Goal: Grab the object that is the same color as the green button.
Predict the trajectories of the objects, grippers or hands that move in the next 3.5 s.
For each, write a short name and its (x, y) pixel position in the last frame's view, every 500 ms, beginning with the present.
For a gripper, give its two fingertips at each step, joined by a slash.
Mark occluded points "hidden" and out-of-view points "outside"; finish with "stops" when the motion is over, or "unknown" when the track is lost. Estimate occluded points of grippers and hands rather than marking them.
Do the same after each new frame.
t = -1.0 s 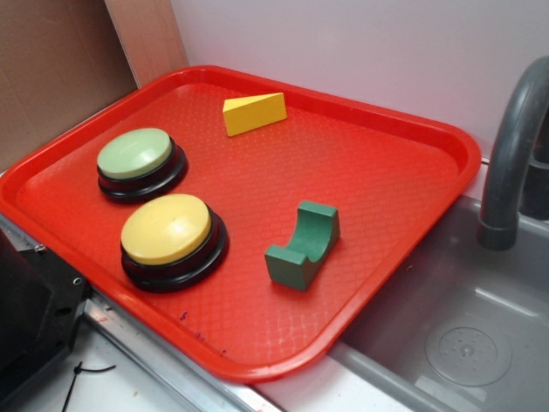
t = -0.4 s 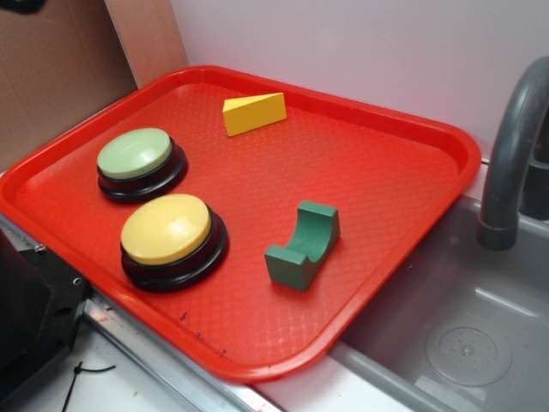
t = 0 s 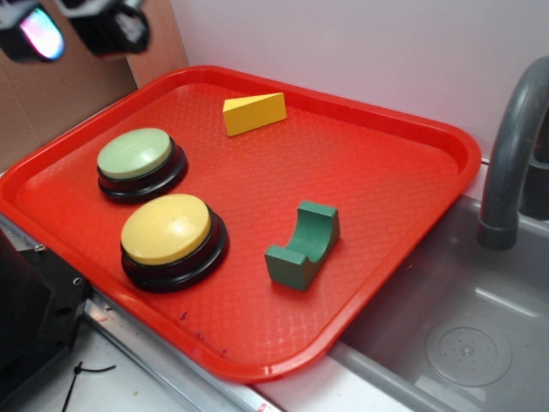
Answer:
green arch block: (303, 245) (303, 245) (303, 245) (303, 244) (303, 242) (302, 238) (253, 134) (180, 23)
robot's right gripper: (75, 59)/(142, 51) (176, 129)/(252, 121) (253, 194)/(329, 197) (288, 237)/(361, 250) (304, 240)/(365, 249) (310, 230)/(360, 238) (272, 152)/(316, 163) (208, 19)/(250, 22)

